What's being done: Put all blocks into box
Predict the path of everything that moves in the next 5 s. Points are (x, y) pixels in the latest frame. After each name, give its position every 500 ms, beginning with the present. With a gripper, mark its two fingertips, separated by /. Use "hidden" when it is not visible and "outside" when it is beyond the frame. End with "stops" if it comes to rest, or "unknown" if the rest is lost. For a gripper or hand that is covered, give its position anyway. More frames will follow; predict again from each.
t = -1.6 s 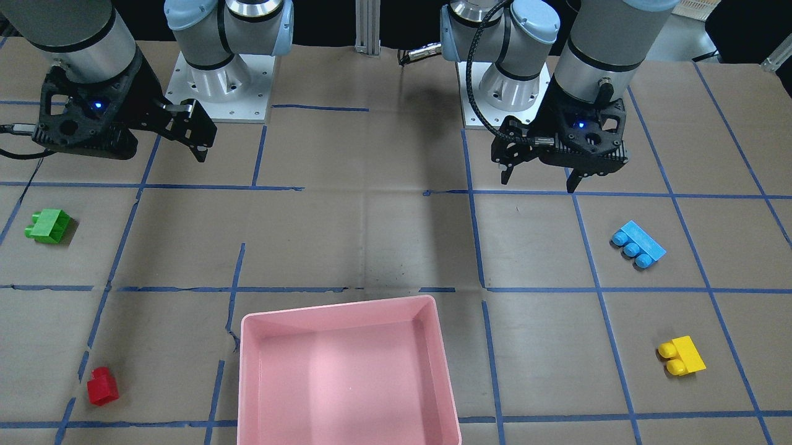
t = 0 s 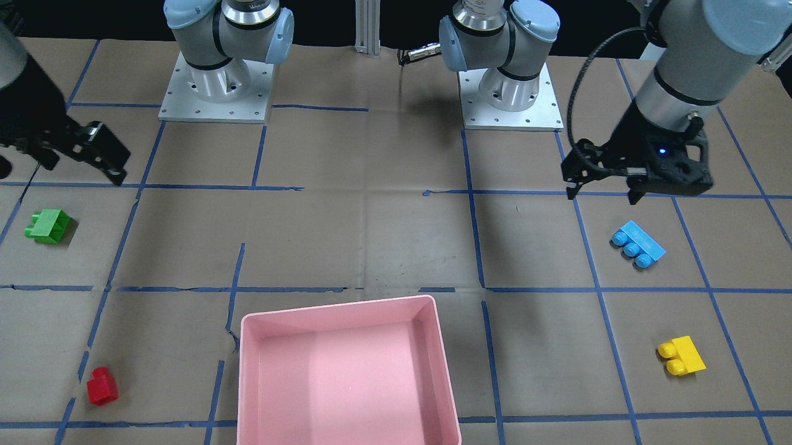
blue block: (639, 245) (639, 245) (639, 245) (639, 245) (639, 245) (639, 245) (639, 245) (639, 245) (609, 252) (580, 260) (519, 290)
robot's left gripper: (629, 201)/(574, 197) (693, 226)/(649, 231) (691, 241)/(662, 258) (664, 245)/(639, 265) (657, 242)/(633, 261) (659, 244)/(637, 264) (654, 244)/(633, 264) (647, 243)/(628, 260) (647, 245)/(632, 259) (610, 251)/(597, 269) (526, 285)/(518, 311)
robot's right gripper: (118, 180)/(55, 166) outside outside outside (26, 215)/outside (53, 226)/(12, 221) (59, 225)/(19, 220) (67, 220)/(27, 215) (68, 221)/(30, 216) (61, 223)/(34, 220) (52, 224)/(24, 220)

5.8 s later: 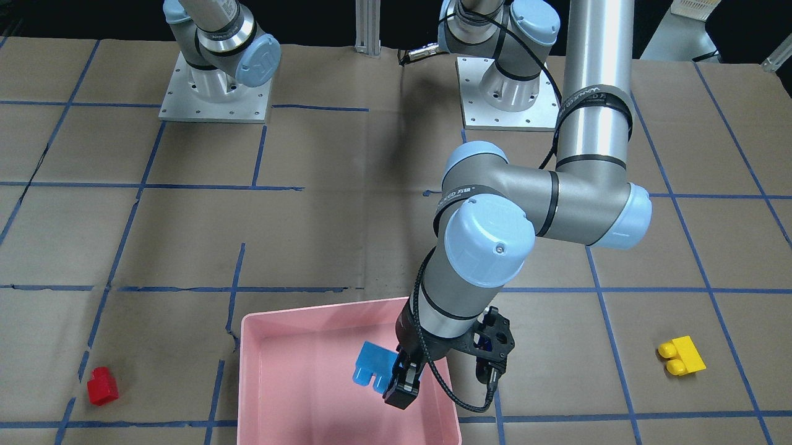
green block: hidden hidden (53, 286) (182, 358) (289, 385) (304, 397) stops
robot's left gripper: (404, 354)/(393, 395) (411, 345)/(392, 396) (532, 329)/(497, 362) (656, 306)/(611, 320) (699, 315)/(654, 324) (713, 332)/(668, 339) (708, 346)/(665, 352) (705, 351)/(663, 356) (698, 351)/(658, 356) stops
robot's right gripper: outside outside (71, 274)/(27, 267) (214, 344)/(171, 340) (309, 367)/(272, 363) (322, 375)/(269, 370) (296, 366)/(236, 359) (154, 362)/(85, 358) (36, 350)/outside (53, 359)/outside (101, 365)/(45, 387)

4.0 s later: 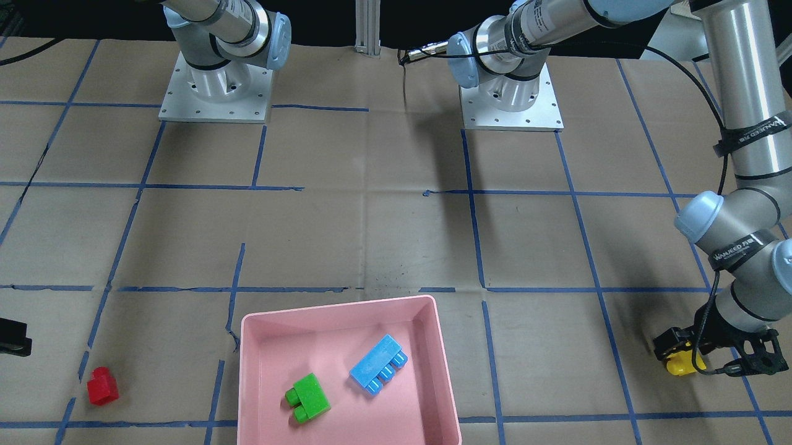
yellow block: (683, 358) (684, 358) (684, 358) (684, 358) (624, 356) (552, 352) (483, 360) (421, 385) (358, 410) (334, 422) (337, 424)
red block: (103, 386) (103, 386) (103, 386) (103, 386) (102, 387) (101, 388) (89, 387) (61, 384) (32, 381) (83, 381) (185, 383)
robot's left gripper: (698, 351)/(658, 356) (699, 353)/(660, 358) (697, 355)/(660, 360) (691, 356)/(663, 360) (680, 346)/(657, 356) (591, 344)/(571, 364) (463, 350)/(449, 377) (384, 374)/(372, 407) (368, 371)/(350, 413) (447, 361)/(416, 399) (566, 333)/(520, 351)
robot's right gripper: (34, 349)/outside (57, 360)/outside (103, 365)/(48, 386) (121, 360)/(71, 381) (116, 369)/(73, 386) (111, 374)/(86, 385) (104, 380)/(84, 388) (61, 386)/(36, 394) (34, 368)/(8, 371) (76, 365)/(51, 366) (207, 371)/(184, 369)

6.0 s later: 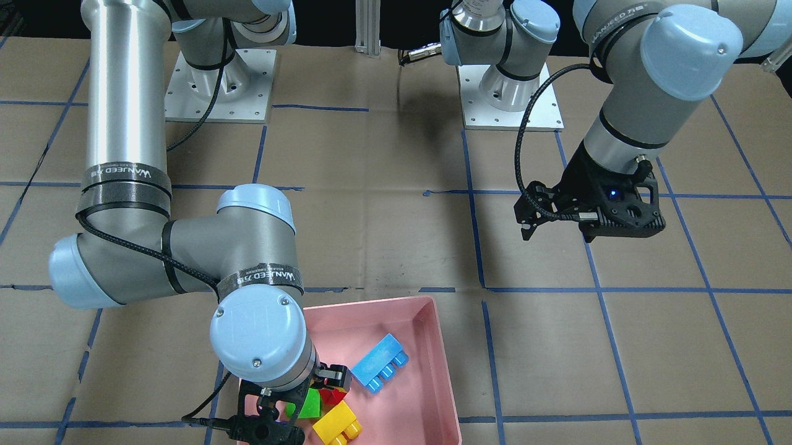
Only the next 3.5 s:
robot's left gripper: (582, 241)/(526, 239) (581, 206)/(525, 204) (599, 212)/(541, 212) (613, 220)/(552, 217) (613, 227)/(553, 223) stops
robot's right gripper: (326, 381)/(276, 371) (283, 370)/(225, 357) (161, 321)/(93, 311) (176, 222)/(112, 212) (221, 182)/(160, 173) (218, 167)/(155, 159) stops

